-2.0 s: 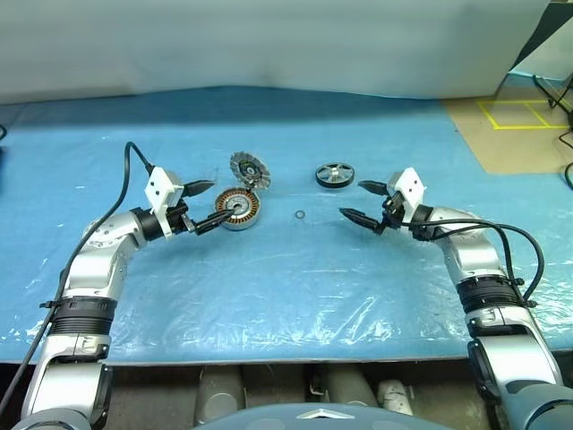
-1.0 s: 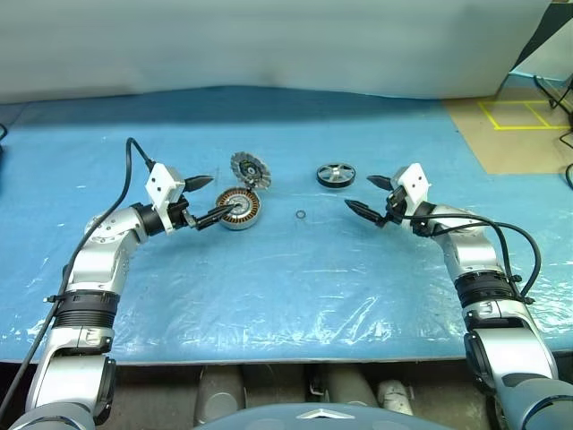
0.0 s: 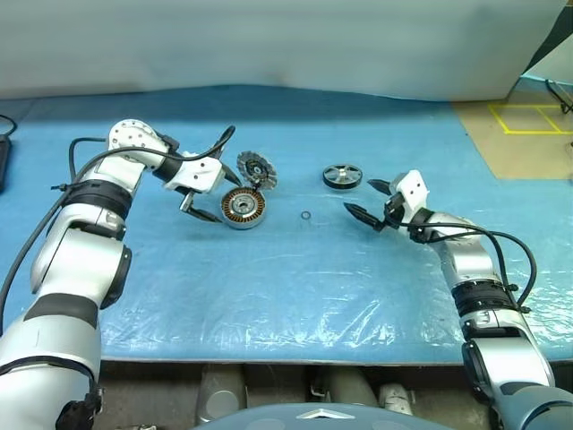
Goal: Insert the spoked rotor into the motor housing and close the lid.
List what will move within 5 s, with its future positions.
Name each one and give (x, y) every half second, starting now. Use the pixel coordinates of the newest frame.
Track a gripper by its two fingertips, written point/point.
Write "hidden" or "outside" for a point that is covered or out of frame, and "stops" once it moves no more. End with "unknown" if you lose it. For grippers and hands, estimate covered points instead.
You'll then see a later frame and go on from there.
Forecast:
motor housing with copper coils: (244, 208) (246, 207) (248, 207) (249, 207) (252, 207) (250, 210) (265, 217) (279, 238) (283, 254) (287, 245) (290, 257)
round grey motor lid: (257, 170) (259, 170) (262, 169) (264, 169) (265, 169) (261, 173) (272, 175) (285, 190) (290, 204) (293, 199) (295, 216)
spoked rotor: (342, 176) (344, 177) (347, 177) (349, 177) (350, 178) (348, 179) (354, 180) (352, 179) (349, 177) (347, 177) (343, 177)
left gripper: (242, 185)/(222, 222) (247, 192)/(223, 230) (253, 197)/(223, 236) (257, 195)/(227, 231) (261, 196)/(233, 233) (260, 197)/(239, 229) (274, 205)/(255, 236) (288, 224)/(265, 257) (294, 240)/(268, 278) (300, 234)/(268, 280) (291, 238)/(263, 285)
right gripper: (367, 181)/(343, 203) (373, 170)/(350, 195) (380, 157)/(357, 185) (375, 161)/(354, 189) (375, 162)/(353, 189) (375, 161)/(353, 189) (379, 168)/(355, 193) (384, 174)/(358, 197) (381, 172)/(354, 194) (379, 171)/(352, 194) (369, 174)/(344, 196)

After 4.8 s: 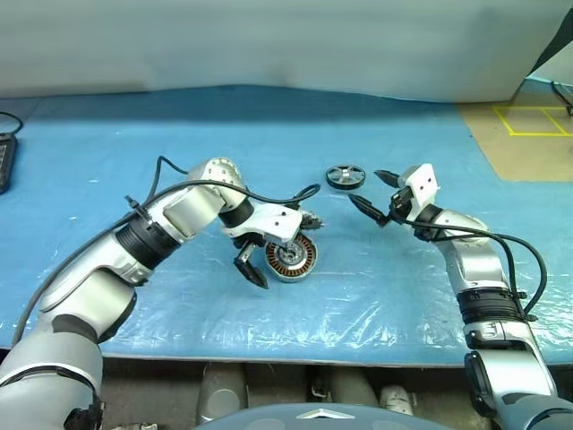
small dark washer: hidden hidden hidden hidden hidden hidden hidden (339, 229) (334, 233) (324, 240) (290, 238)
left gripper: (303, 238)/(268, 288) (274, 237)/(256, 279) (253, 219)/(257, 258) (244, 211)/(258, 246) (241, 211)/(258, 243) (239, 210)/(256, 242) (238, 210)/(256, 241) (241, 212)/(257, 245) (244, 215)/(259, 249) (246, 217)/(260, 251) (249, 217)/(263, 252)
right gripper: (373, 172)/(347, 194) (364, 176)/(338, 199) (344, 198)/(324, 223) (327, 204)/(311, 231) (313, 201)/(299, 229) (302, 204)/(293, 225) (305, 207)/(301, 221) (325, 217)/(321, 228) (328, 228)/(325, 238) (317, 234)/(315, 246) (284, 231)/(282, 245)

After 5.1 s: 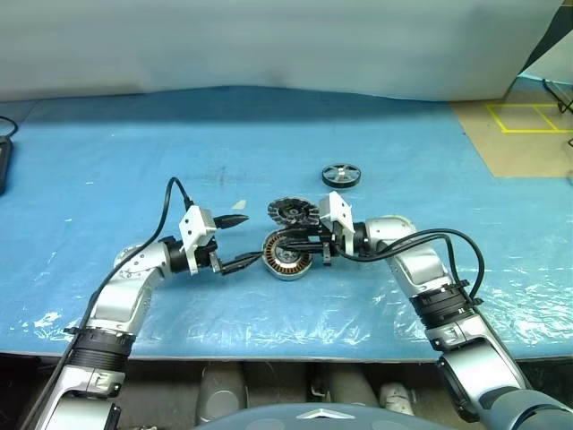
left gripper: (250, 218)/(263, 253) (249, 217)/(263, 252) (248, 219)/(263, 254) (248, 220)/(262, 256) (247, 222)/(262, 257) (246, 223)/(261, 258) (247, 222)/(262, 257) (246, 222)/(262, 257) (246, 224)/(262, 259) (245, 227)/(261, 261) (244, 230)/(260, 264)
right gripper: (278, 232)/(276, 245) (275, 235)/(273, 247) (275, 239)/(274, 250) (276, 243)/(274, 254) (275, 239)/(274, 255) (276, 236)/(274, 257) (282, 240)/(281, 249) (284, 246)/(283, 251) (285, 246)/(285, 251) (287, 245)/(287, 250) (289, 243)/(289, 248)

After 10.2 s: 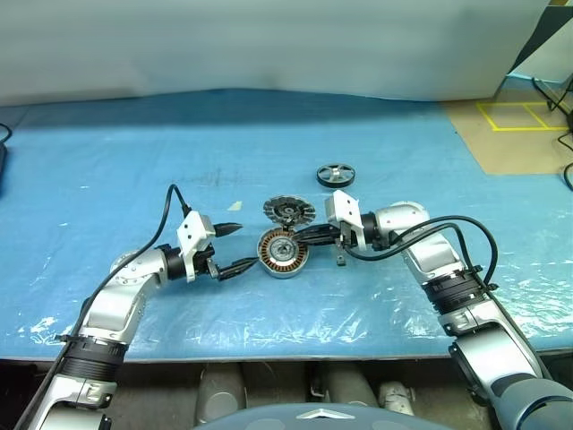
left gripper: (243, 226)/(259, 258) (244, 226)/(260, 259) (245, 226)/(261, 259) (246, 227)/(261, 260) (245, 229)/(260, 261) (244, 230)/(260, 263) (243, 232)/(259, 265) (243, 234)/(258, 267) (247, 233)/(264, 267) (255, 227)/(274, 262) (250, 225)/(268, 258)
right gripper: (291, 236)/(292, 240) (287, 239)/(288, 244) (284, 243)/(285, 247) (282, 245)/(283, 250) (286, 244)/(286, 249) (289, 243)/(290, 248) (290, 243)/(291, 248) (282, 247)/(283, 251) (279, 246)/(281, 251) (282, 242)/(284, 247) (289, 245)/(291, 251)

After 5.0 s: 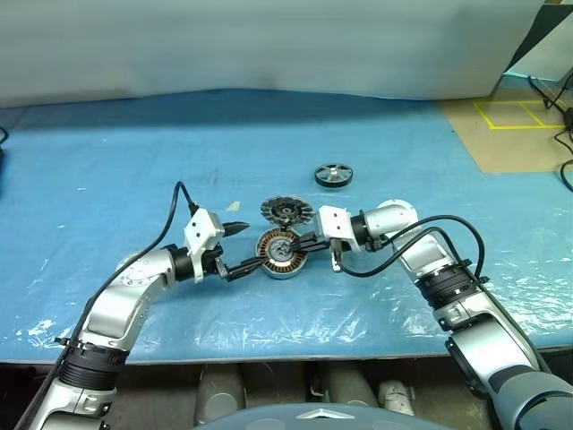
right gripper: (289, 245)/(291, 251) (278, 246)/(279, 252) (278, 246)/(279, 251) (279, 242)/(281, 247) (312, 214)/(311, 222) (342, 181)/(337, 194) (341, 168)/(335, 182) (340, 174)/(334, 184) (339, 174)/(334, 183) (339, 176)/(335, 184) (339, 179)/(335, 186)

